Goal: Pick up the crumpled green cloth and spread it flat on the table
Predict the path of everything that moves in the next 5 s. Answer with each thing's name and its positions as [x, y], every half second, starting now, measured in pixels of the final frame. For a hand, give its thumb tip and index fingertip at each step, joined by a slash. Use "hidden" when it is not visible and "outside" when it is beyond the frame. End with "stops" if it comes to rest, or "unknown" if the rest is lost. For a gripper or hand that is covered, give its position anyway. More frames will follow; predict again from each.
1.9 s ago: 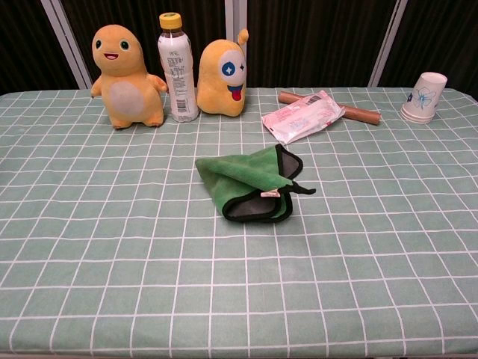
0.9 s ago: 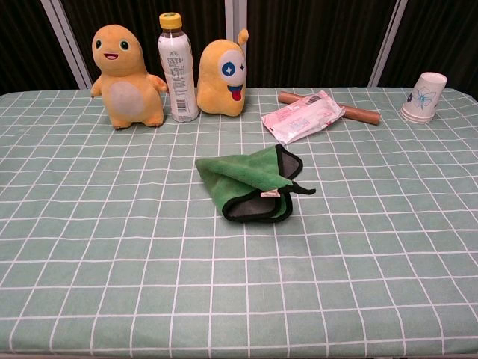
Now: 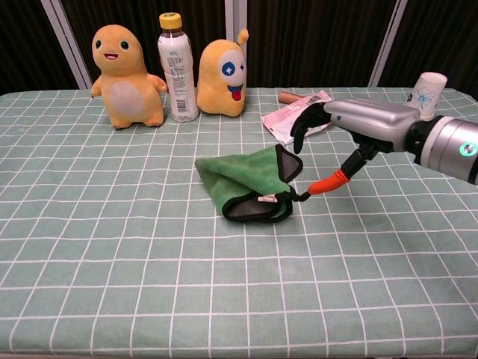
green cloth with black trim: [252, 183] [251, 184] [251, 184] [249, 184] [247, 184] [247, 171] [248, 141] [239, 95] [213, 108] [187, 107] [173, 106]
left robot hand: outside outside outside outside outside outside outside [71, 138]/[82, 87] [103, 129]/[107, 106] [132, 118]/[129, 112] [147, 134]/[142, 124]
right robot hand: [308, 191]/[297, 152] [305, 195]/[287, 154] [297, 203]/[269, 158] [278, 189]/[245, 156] [259, 181]/[237, 166] [248, 142]/[234, 135] [239, 74]/[226, 69] [235, 13]/[223, 11] [186, 29]/[174, 24] [158, 13]/[148, 10] [151, 13]/[139, 7]

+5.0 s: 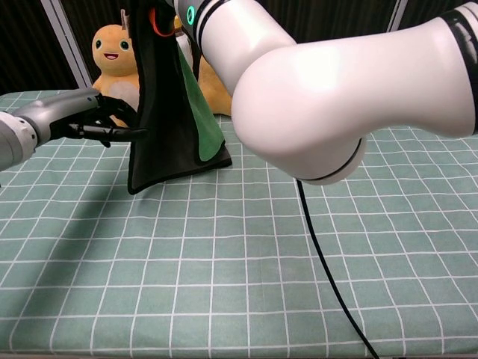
green cloth with black trim: [173, 106] [173, 106] [170, 106] [173, 109] [172, 100] [185, 68] [189, 96] [190, 140] [196, 177] [210, 204] [212, 216]
left robot hand: [147, 134]/[142, 124] [155, 164]/[148, 138] [144, 177]/[140, 151] [119, 160]/[119, 146] [93, 104]/[91, 93] [70, 34]/[66, 24] [73, 75]/[61, 64] [76, 133]/[57, 124] [81, 186]/[63, 176] [90, 224]/[103, 186] [83, 207]/[114, 137]
right robot hand: [151, 13]/[139, 7] [148, 12]/[136, 7] [154, 11]/[141, 6] [177, 12]/[165, 5] [201, 3]/[189, 1] outside [255, 57]/[247, 42] [273, 110]/[258, 96] [290, 169]/[268, 154] [291, 203]/[266, 172] [289, 165]/[270, 119]

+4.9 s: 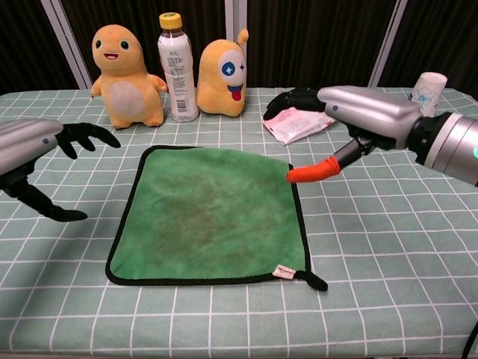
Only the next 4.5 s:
left robot hand: [87, 216]/[119, 146] [69, 173]/[91, 101] [61, 167]/[81, 95] [55, 170]/[76, 98] [56, 170]/[77, 98] [55, 170]/[75, 98] [56, 171]/[76, 99] [51, 172]/[72, 100] outside outside
right robot hand: [288, 177]/[264, 118] [296, 118]/[292, 123] [264, 135]/[271, 149] [249, 150]/[258, 155] [222, 160]/[229, 174] [223, 150]/[235, 147] [263, 138]/[286, 150] [244, 153]/[269, 162] [308, 121]/[320, 102] [358, 94]/[361, 54]

